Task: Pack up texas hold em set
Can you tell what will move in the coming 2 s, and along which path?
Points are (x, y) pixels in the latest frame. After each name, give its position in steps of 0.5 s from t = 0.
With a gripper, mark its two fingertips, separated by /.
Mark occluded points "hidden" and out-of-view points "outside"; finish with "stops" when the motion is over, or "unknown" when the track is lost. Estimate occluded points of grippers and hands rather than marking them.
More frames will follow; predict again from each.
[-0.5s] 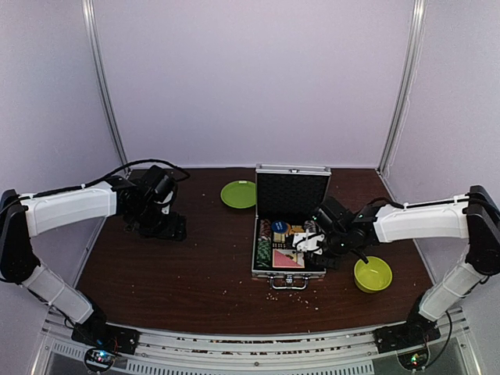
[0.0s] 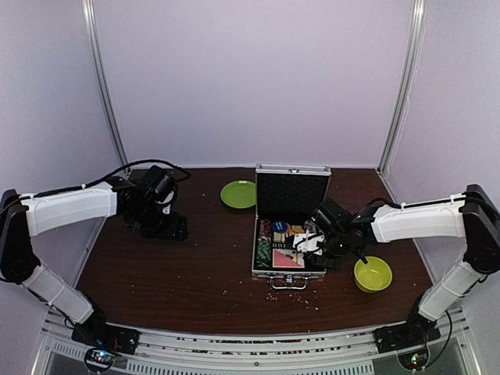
robot's left gripper: (162, 235)/(187, 236) (163, 236)/(188, 237) (163, 236)/(188, 237) (163, 237)/(188, 238) (155, 219)/(179, 227)
robot's right gripper: (315, 263)/(318, 248) (314, 264)/(318, 248) (314, 258)/(319, 242) (316, 258)/(321, 240) (333, 237)/(342, 217)

